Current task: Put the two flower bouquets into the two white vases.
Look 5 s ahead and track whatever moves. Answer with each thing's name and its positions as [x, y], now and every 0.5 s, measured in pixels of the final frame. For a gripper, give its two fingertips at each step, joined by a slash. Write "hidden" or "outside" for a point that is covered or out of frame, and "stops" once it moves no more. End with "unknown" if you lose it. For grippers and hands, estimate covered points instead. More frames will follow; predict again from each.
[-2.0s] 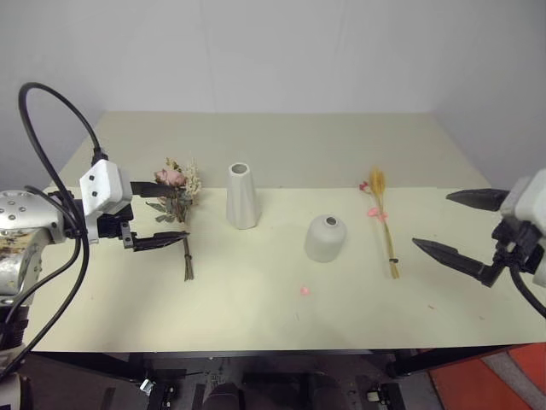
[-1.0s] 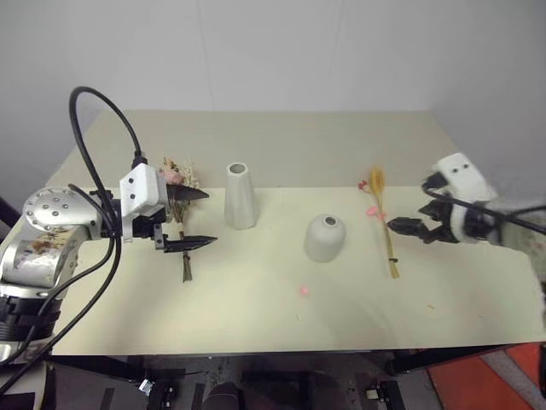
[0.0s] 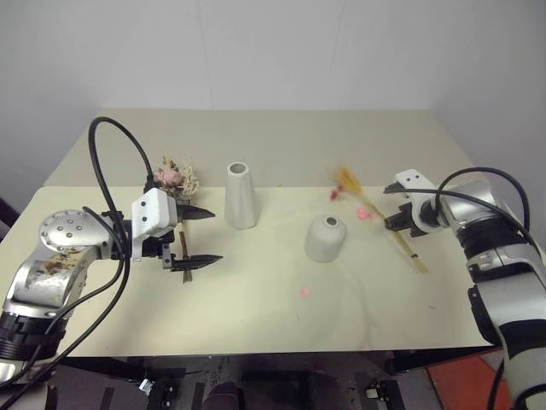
yellow wheat bouquet: [375, 212] [377, 151] [380, 91] [365, 85] [359, 93] [352, 104] [345, 112] [342, 114] [340, 116] [342, 116] [345, 115]
left gripper: [216, 214]/[224, 257] [214, 211]/[222, 253] [213, 208]/[220, 249] [212, 208]/[219, 250] [210, 206]/[217, 248] stops
right gripper: [387, 218]/[384, 222] [375, 182]/[371, 186] [362, 147]/[358, 150] [346, 153]/[342, 156] [342, 159]/[337, 162] [339, 169]/[335, 171] [335, 174]/[331, 177] stops

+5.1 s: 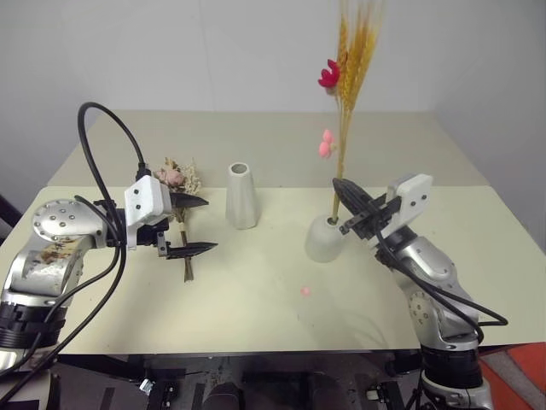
yellow wheat bouquet: [346, 115] [343, 120] [340, 127] [352, 140] [364, 153] [360, 152] [357, 150] [359, 152] stops
dried pink rose bouquet: [179, 205] [179, 205] [179, 205] [179, 205] [179, 205] [181, 204] [183, 204] [178, 143] [173, 81] [181, 43] [199, 53]
left gripper: [209, 203]/[218, 244] [209, 203]/[218, 244] [210, 203]/[218, 244] [193, 209]/[214, 242] [170, 217]/[206, 237] [172, 218]/[199, 229] [177, 218]/[189, 220] [184, 162]/[194, 161] [191, 105]/[199, 103] [206, 71]/[213, 67] [220, 87]/[227, 84]
right gripper: [336, 178]/[332, 179] [335, 180]/[331, 182] [335, 184]/[330, 186] [345, 194]/[331, 201] [360, 207]/[334, 222] [373, 216]/[352, 239] [383, 225]/[366, 255] [390, 223]/[370, 252] [397, 221]/[374, 250] [405, 221]/[379, 250] [408, 220]/[382, 249]

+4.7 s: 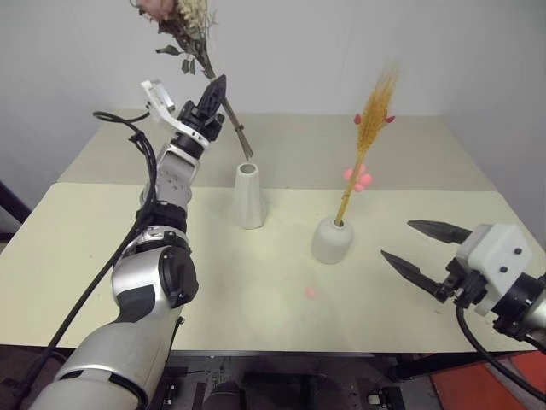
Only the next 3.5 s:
dried pink rose bouquet: [195, 46] [202, 58] [222, 64] [237, 73] [242, 81] [239, 95] [245, 109] [249, 114]
left gripper: [218, 79]/[225, 74] [221, 93]/[229, 90] [237, 107]/[244, 105] [247, 120]/[255, 119] [249, 127]/[259, 129] [240, 141]/[262, 152] [211, 156]/[236, 173] [162, 171]/[183, 198]
right gripper: [407, 222]/[381, 250] [409, 219]/[382, 248] [412, 217]/[385, 246] [412, 220]/[385, 247] [410, 223]/[383, 249] [407, 222]/[381, 247] [413, 226]/[387, 250] [468, 231]/[439, 257]

